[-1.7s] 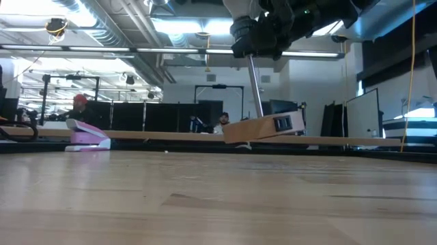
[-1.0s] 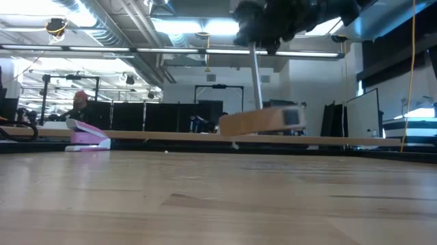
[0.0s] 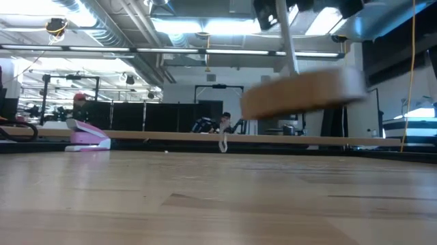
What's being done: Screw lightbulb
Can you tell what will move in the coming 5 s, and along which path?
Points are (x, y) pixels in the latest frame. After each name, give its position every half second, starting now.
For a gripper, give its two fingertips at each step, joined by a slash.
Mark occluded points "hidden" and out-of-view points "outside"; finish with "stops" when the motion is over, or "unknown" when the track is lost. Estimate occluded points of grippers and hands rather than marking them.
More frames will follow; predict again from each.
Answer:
table lamp with round wooden base: (296, 51) (280, 66) (265, 81) (250, 95) (250, 94) (249, 92) (250, 90) (251, 89) (249, 88) (244, 87) (243, 87)
robot's left gripper: outside (231, 39)/(244, 23) (240, 85)/(253, 74) (249, 83)/(258, 75) (250, 82)/(255, 78) (254, 75)/(259, 70) (258, 66)/(260, 64) (260, 62)/(261, 61) (257, 60)/(258, 59) (253, 61)/(254, 60) (252, 61)/(253, 60)
robot's right gripper: outside (253, 28)/(247, 35) (238, 45)/(235, 51) (236, 45)/(234, 51) (236, 45)/(234, 51) (236, 45)/(234, 50) (236, 40)/(234, 46) (237, 37)/(233, 50) (239, 31)/(235, 47) (261, 24)/(254, 37) (262, 18)/(259, 32)

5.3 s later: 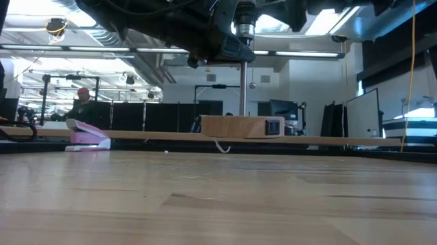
table lamp with round wooden base: (243, 87) (244, 87) (244, 87) (247, 77) (247, 50) (251, 53) (268, 87) (270, 97) (270, 105) (258, 96) (233, 57)
robot's left gripper: (252, 61)/(253, 60) (252, 60)/(253, 59) (251, 62)/(252, 61) (253, 56)/(255, 55) (268, 6)/(269, 4) (269, 5)/(269, 0) (254, 62)/(256, 52) (252, 66)/(258, 52) (266, 49)/(273, 36) (264, 47)/(270, 39) outside
robot's right gripper: outside/(260, 13) outside/(248, 6) outside outside outside outside outside outside/(233, 4) outside/(232, 4) outside/(230, 1) outside

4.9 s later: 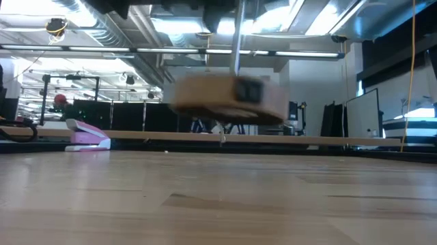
table lamp with round wooden base: (232, 56) (234, 63) (237, 64) (240, 58) (244, 52) (248, 46) (248, 45) (227, 58) (221, 62) (234, 64) (251, 39)
robot's left gripper: outside outside (235, 22)/(245, 16) (234, 22)/(245, 17) (241, 15)/(251, 9) outside outside (235, 16)/(245, 10) (234, 20)/(244, 14) (245, 15)/(254, 8) outside

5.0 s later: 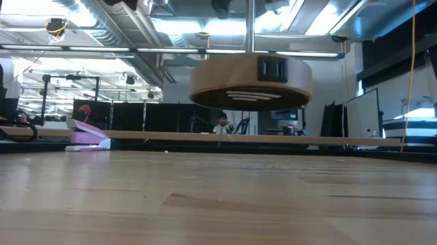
table lamp with round wooden base: (251, 39) (243, 46) (235, 53) (227, 59) (235, 58) (248, 46) (253, 34) (242, 42) (231, 52) (225, 56) (225, 56)
robot's left gripper: outside outside (235, 17)/(245, 11) (232, 18)/(243, 12) (234, 17)/(244, 10) outside outside outside (232, 16)/(243, 10) stops

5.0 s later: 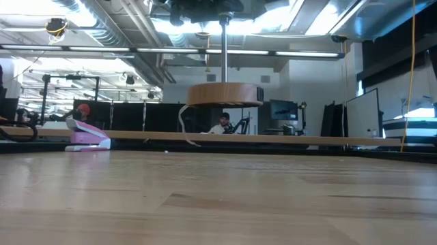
table lamp with round wooden base: (225, 56) (240, 43) (247, 25) (256, 34) (249, 42) (242, 50) (242, 50) (241, 50) (239, 52) (237, 54) (237, 49)
robot's left gripper: (232, 16)/(242, 11) outside outside outside outside (249, 7)/outside (249, 6)/outside (249, 7)/outside (242, 15)/(251, 6) (241, 14)/(251, 6) (243, 12)/(253, 3)

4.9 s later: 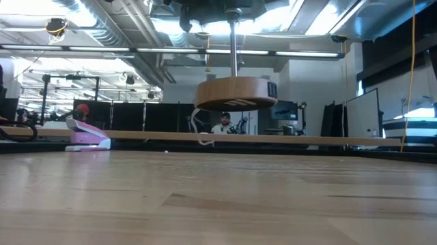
table lamp with round wooden base: (236, 55) (240, 26) (253, 32) (239, 44) (227, 53) (229, 49) (234, 26) (245, 37) (235, 52) (223, 57) (222, 58)
robot's left gripper: (242, 15)/(251, 6) outside outside (239, 8)/(249, 0) (235, 12)/(244, 5) (236, 10)/(246, 3) outside outside (247, 6)/outside (232, 18)/(242, 12) (232, 18)/(242, 12)

